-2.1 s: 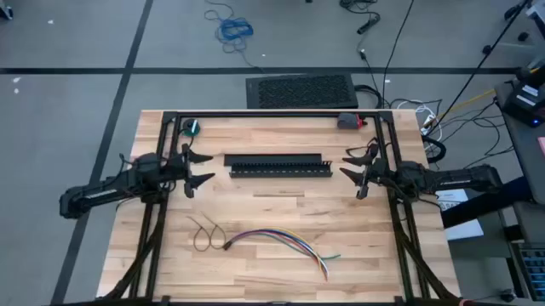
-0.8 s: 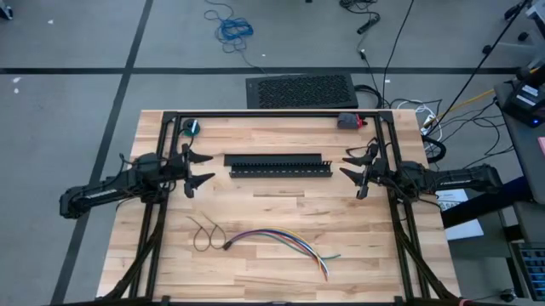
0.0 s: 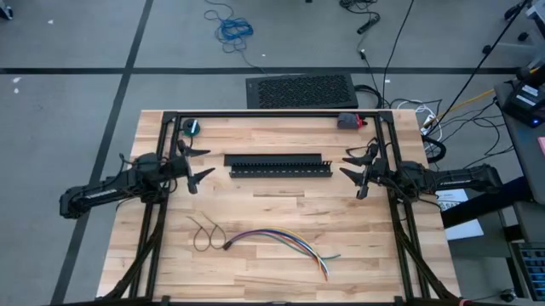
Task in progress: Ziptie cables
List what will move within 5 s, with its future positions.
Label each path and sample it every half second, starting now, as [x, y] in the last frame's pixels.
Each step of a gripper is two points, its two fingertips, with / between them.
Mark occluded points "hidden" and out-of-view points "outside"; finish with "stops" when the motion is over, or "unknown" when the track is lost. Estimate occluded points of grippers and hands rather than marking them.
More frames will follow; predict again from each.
black zip tie: [215, 232] [215, 232] [215, 232] [215, 232] [215, 232] [215, 232] [215, 232] [215, 232] [215, 232] [218, 231] [231, 226]
robot's left gripper: [212, 152]/[216, 169] [208, 145]/[212, 160] [210, 148]/[213, 161] [210, 148]/[214, 161] [210, 148]/[213, 161] [220, 152]/[225, 163] [225, 189]/[226, 201] [211, 212]/[211, 222] [212, 215]/[211, 222] [213, 218]/[213, 218] [224, 210]/[224, 210]
robot's right gripper: [340, 168]/[342, 160] [341, 166]/[342, 159] [348, 154]/[349, 148] [342, 158]/[345, 153] [339, 173]/[340, 165] [333, 189]/[333, 182] [307, 197]/[307, 189] [290, 212]/[290, 204] [287, 211]/[288, 204] [288, 206]/[288, 206] [261, 213]/[261, 212]

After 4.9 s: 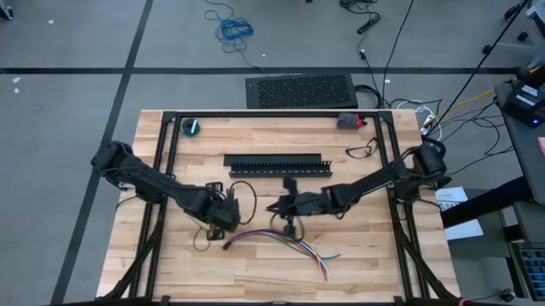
black zip tie: [230, 226] [237, 224] [237, 226] [238, 227] [238, 227] [240, 225] [245, 219] [252, 208] [252, 204] [251, 206] [246, 212]
robot's left gripper: [224, 211]/[224, 211] [229, 212]/[229, 212] [232, 214]/[232, 214] [233, 216]/[233, 216] [233, 216]/[233, 216] [235, 216]/[235, 216] [230, 201]/[230, 205] [224, 197]/[227, 204] [234, 195]/[237, 202] [239, 197]/[240, 201] [236, 207]/[236, 207]
robot's right gripper: [267, 210]/[267, 209] [247, 218]/[247, 214] [247, 212]/[247, 208] [246, 213]/[246, 209] [247, 214]/[247, 210] [248, 211]/[248, 211] [245, 210]/[245, 210] [255, 197]/[255, 197] [250, 199]/[250, 199] [250, 198]/[250, 198] [255, 209]/[255, 206]

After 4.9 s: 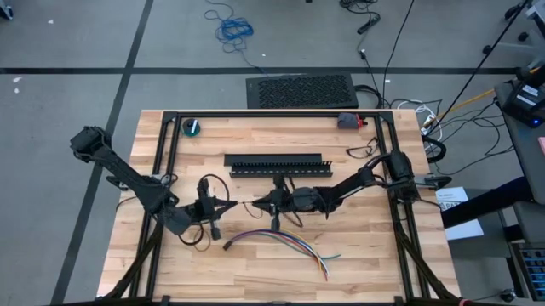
multicolored cable bundle: [283, 239] [283, 239] [283, 239] [280, 230] [278, 223] [278, 226] [279, 228] stops
black zip tie: [250, 207] [232, 229] [227, 234] [226, 226] [228, 220] [240, 219] [247, 221] [250, 224] [249, 224] [248, 224] [245, 230]
robot's left gripper: [238, 203]/[238, 203] [229, 219]/[229, 219] [224, 224]/[224, 224] [220, 219]/[220, 219] [222, 210]/[222, 210] [234, 209]/[234, 209] [246, 216]/[246, 216] [250, 219]/[250, 219] [249, 218]/[249, 218] [247, 218]/[247, 221] [241, 226]/[242, 231]
robot's right gripper: [252, 204]/[252, 203] [254, 229]/[252, 221] [251, 235]/[249, 227] [255, 221]/[255, 221] [254, 210]/[254, 210] [249, 214]/[249, 214] [260, 217]/[259, 211] [246, 221]/[245, 214] [245, 216]/[245, 216] [263, 213]/[263, 213] [268, 212]/[268, 212]

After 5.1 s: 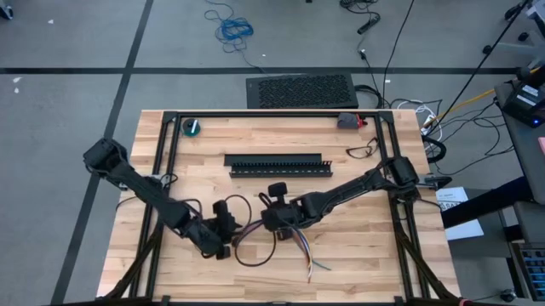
black zip tie: [244, 231] [247, 229] [271, 222] [284, 221] [289, 221] [291, 223] [294, 223] [294, 223] [294, 223] [294, 221] [293, 215]
robot's left gripper: [243, 227]/[244, 233] [243, 229]/[244, 234] [267, 217]/[266, 223] [276, 211]/[274, 215] [289, 215]/[287, 220] [292, 214]/[287, 220] [296, 218]/[291, 224] [295, 219]/[291, 225] [294, 219]/[293, 220] [292, 221]/[292, 221] [291, 222]/[291, 222]
robot's right gripper: [268, 210]/[268, 209] [278, 210]/[278, 210] [289, 218]/[289, 218] [289, 221]/[289, 221] [291, 223]/[291, 223] [292, 224]/[292, 224] [290, 221]/[290, 221] [291, 221]/[291, 221] [291, 221]/[291, 221] [288, 214]/[288, 214] [292, 200]/[292, 200]

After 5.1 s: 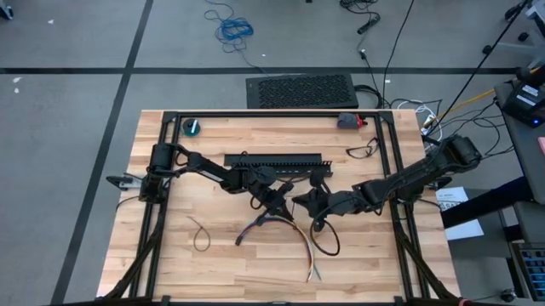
multicolored cable bundle: [285, 229] [289, 229] [292, 232] [292, 234] [292, 234] [292, 234] [294, 230] [293, 223] [294, 216] [298, 210] [301, 204]
black zip tie: [293, 214] [294, 208] [294, 207] [299, 249] [300, 254] [300, 254] [300, 253] [297, 243] [298, 235] [301, 230] [304, 224]
robot's left gripper: [291, 223]/[291, 223] [290, 223]/[290, 223] [290, 226]/[290, 226] [291, 221]/[288, 225] [279, 216]/[276, 223] [263, 233]/[264, 241] [258, 217]/[261, 225] [259, 219]/[260, 228] [265, 222]/[264, 231] [270, 229]/[269, 237] [276, 234]/[273, 242]
robot's right gripper: [292, 197]/[292, 197] [293, 181]/[293, 181] [297, 176]/[297, 176] [305, 200]/[306, 192] [308, 223]/[306, 213] [298, 227]/[296, 218] [298, 225]/[297, 222] [295, 212]/[295, 211] [299, 199]/[299, 198] [306, 192]/[306, 191] [313, 189]/[314, 188]

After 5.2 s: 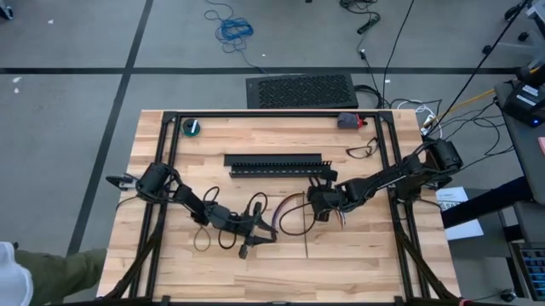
multicolored cable bundle: [302, 201] [301, 208] [308, 204] [313, 201] [314, 202] [313, 215] [313, 222] [313, 229] [313, 235] [313, 236] [311, 242]
black zip tie: [305, 222] [304, 230] [315, 225] [324, 221] [327, 224] [329, 235] [329, 242] [330, 249] [330, 254] [330, 256] [329, 262]
robot's left gripper: [277, 235]/[274, 243] [276, 234]/[273, 242] [258, 215]/[256, 224] [255, 211]/[253, 220] [255, 207]/[253, 215] [257, 205]/[255, 213] [261, 207]/[260, 215] [265, 207]/[264, 215] [264, 209]/[264, 217] [266, 209]/[265, 218] [258, 208]/[257, 217]
robot's right gripper: [312, 194]/[312, 193] [310, 201]/[310, 200] [310, 200]/[310, 199] [321, 192]/[321, 191] [317, 199]/[317, 198] [317, 207]/[317, 206] [319, 221]/[319, 219] [319, 222]/[319, 220] [318, 225]/[317, 224] [318, 225]/[317, 224] [311, 232]/[311, 231]

